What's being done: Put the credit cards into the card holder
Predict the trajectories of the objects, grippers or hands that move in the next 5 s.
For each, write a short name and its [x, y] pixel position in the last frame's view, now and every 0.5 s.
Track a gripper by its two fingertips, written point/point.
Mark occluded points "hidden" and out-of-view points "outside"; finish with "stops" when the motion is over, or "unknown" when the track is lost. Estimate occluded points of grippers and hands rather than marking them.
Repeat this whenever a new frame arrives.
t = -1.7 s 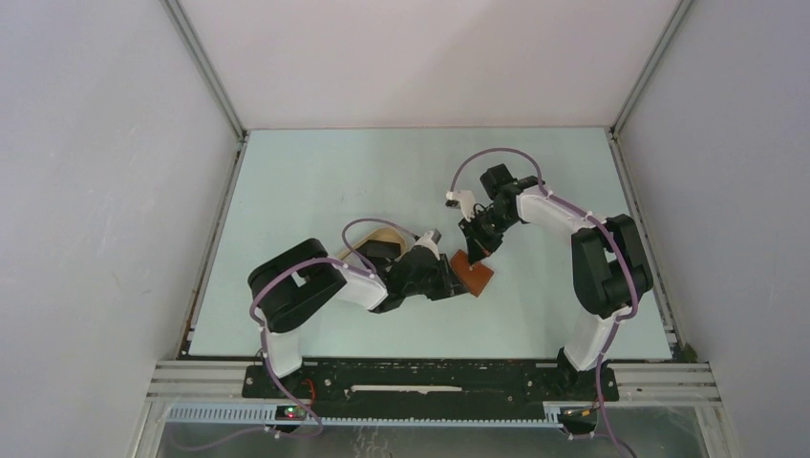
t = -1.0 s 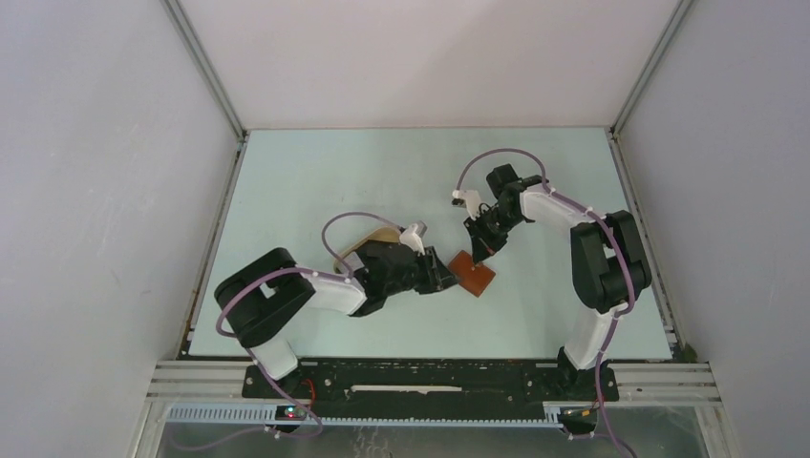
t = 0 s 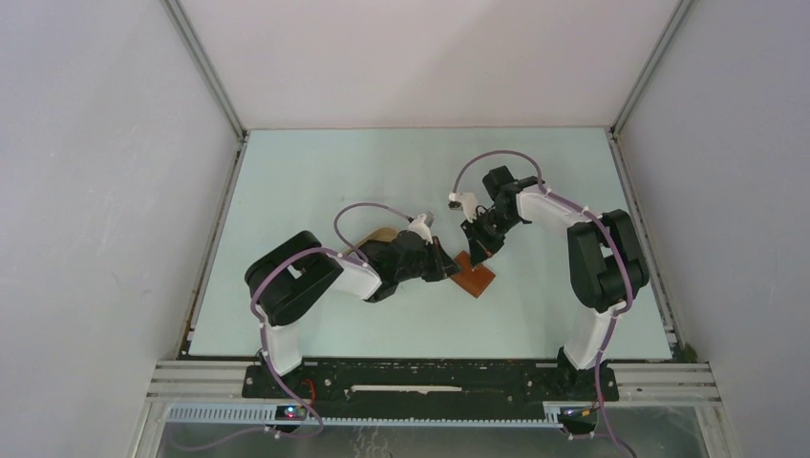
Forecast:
robot's left gripper: [461, 269]/[461, 269] [462, 269]/[462, 269] [462, 269]/[462, 269] [463, 270]/[463, 270] [463, 270]/[463, 270] [461, 270]/[461, 270] [458, 267]/[458, 267] [457, 269]/[457, 269] [461, 272]/[461, 272] [450, 271]/[451, 271] [413, 250]/[436, 259]
robot's right gripper: [472, 265]/[472, 265] [471, 266]/[471, 266] [471, 266]/[471, 266] [471, 269]/[471, 269] [471, 272]/[471, 272] [468, 277]/[468, 277] [476, 282]/[476, 282] [478, 286]/[478, 286] [475, 287]/[477, 287] [476, 275]/[478, 268] [480, 292]/[482, 260]

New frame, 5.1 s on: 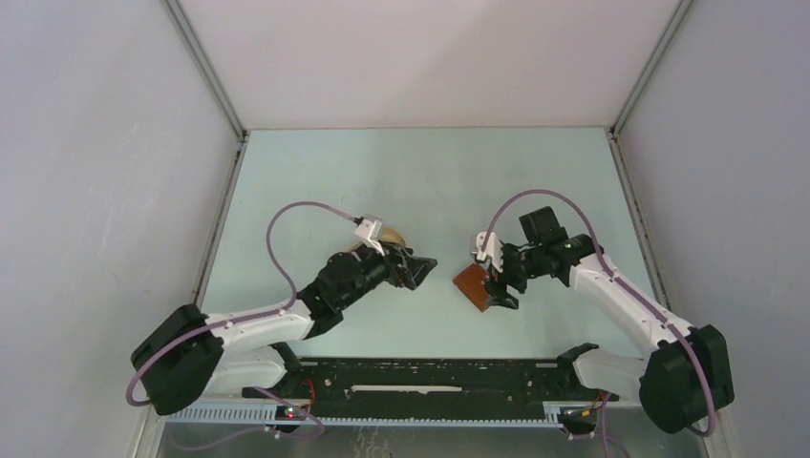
robot's left gripper: [414, 251]/[435, 261] [452, 261]/[468, 271] [462, 273]/[470, 278] [469, 274]/[469, 274] [454, 279]/[454, 279] [453, 280]/[454, 279] [453, 280]/[454, 279] [453, 280]/[454, 279] [453, 280]/[454, 279] [452, 280]/[455, 279] [444, 279]/[451, 278]
robot's right gripper: [486, 301]/[489, 271] [493, 280]/[497, 258] [492, 280]/[496, 259] [491, 281]/[495, 260] [485, 284]/[484, 262] [481, 281]/[479, 267] [477, 272]/[477, 267] stops

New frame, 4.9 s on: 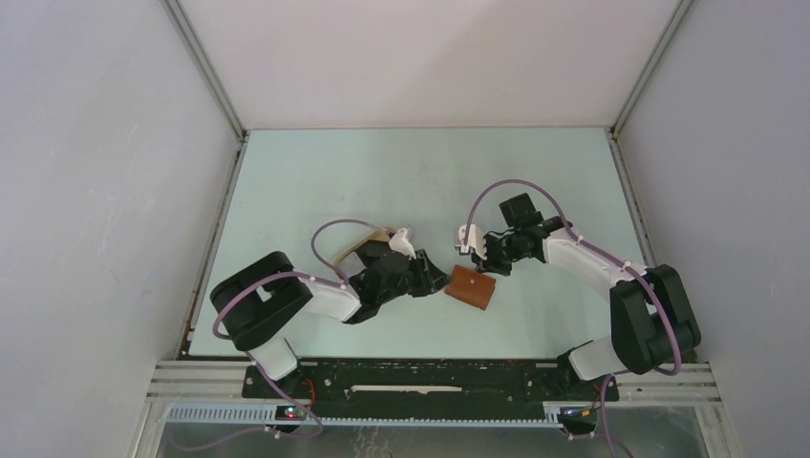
robot's left gripper: [444, 279]/[450, 278] [464, 274]/[465, 274] [467, 279]/[467, 279] [467, 279]/[467, 279] [467, 280]/[467, 280] [467, 281]/[467, 281] [467, 281]/[467, 281] [457, 283]/[459, 283] [449, 309]/[459, 308] [455, 304]/[462, 301] [457, 304]/[462, 301]
robot's right gripper: [476, 270]/[476, 270] [476, 271]/[476, 271] [477, 274]/[477, 274] [475, 281]/[475, 281] [474, 284]/[474, 284] stops

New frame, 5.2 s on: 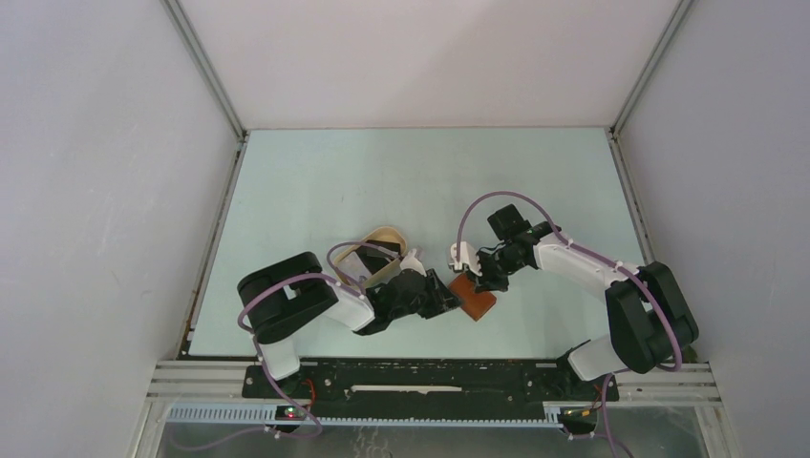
robot's left gripper: [457, 304]/[462, 301] [457, 303]/[462, 301] [457, 303]/[462, 301] [457, 303]/[462, 301] [450, 301]/[457, 299] [439, 294]/[448, 293] [435, 295]/[444, 295] [441, 287]/[452, 290] [433, 274]/[452, 283] [447, 274]/[455, 278] [439, 271]/[445, 272]
robot's right gripper: [474, 292]/[474, 292] [474, 293]/[474, 293] [474, 294]/[474, 294] [473, 294]/[473, 294] [471, 294]/[471, 294] [468, 301]/[469, 295] [464, 286]/[463, 277] [478, 298]/[478, 282] [478, 287]/[479, 281] [475, 278]/[475, 278] [466, 262]/[466, 262]

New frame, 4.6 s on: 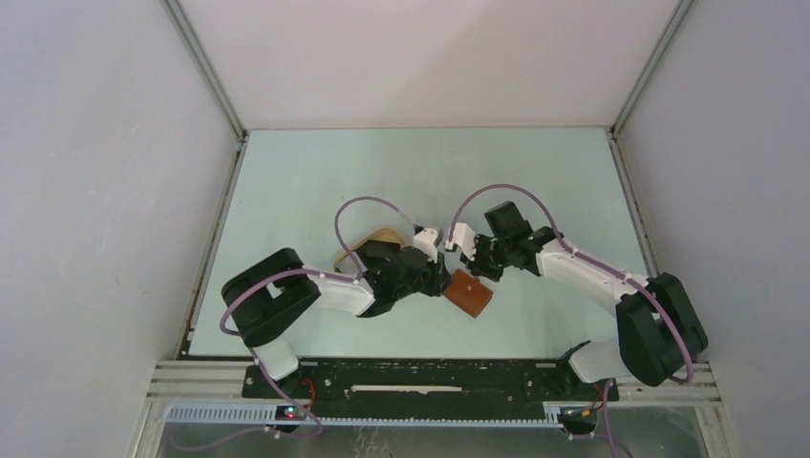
robot's left gripper: [447, 276]/[452, 278] [445, 265]/[449, 266] [460, 285]/[460, 285] [460, 283]/[460, 283] [460, 283]/[460, 283] [459, 284]/[459, 284] [456, 285]/[456, 285] [430, 256]/[437, 262] [416, 257]/[437, 287] [420, 277]/[436, 307] [424, 276]/[439, 307]
robot's right gripper: [472, 273]/[472, 273] [465, 265]/[465, 265] [467, 270]/[467, 270] [469, 275]/[469, 275] [469, 281]/[469, 281] [468, 283]/[468, 283] [466, 288]/[466, 288] [474, 289]/[472, 271] [473, 301]/[474, 275] [473, 286]/[478, 262] [473, 283]/[478, 270]

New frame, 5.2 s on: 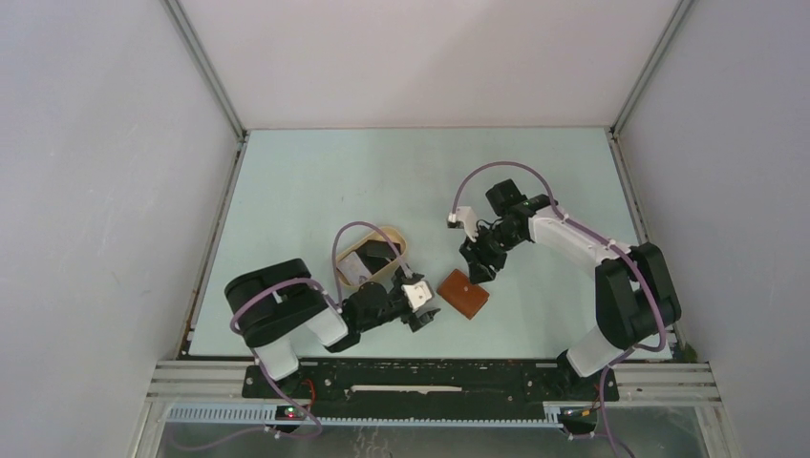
robot's left gripper: [425, 277]/[440, 307] [432, 279]/[444, 304] [433, 280]/[444, 303] [435, 284]/[444, 301] [431, 274]/[444, 288] [458, 289]/[458, 289] stops
robot's right gripper: [471, 282]/[476, 270] [472, 281]/[474, 276] [472, 281]/[472, 281] [471, 279]/[471, 279] [472, 272]/[472, 272] [471, 271]/[471, 271] [470, 273]/[470, 273] [468, 279]/[468, 279] stops

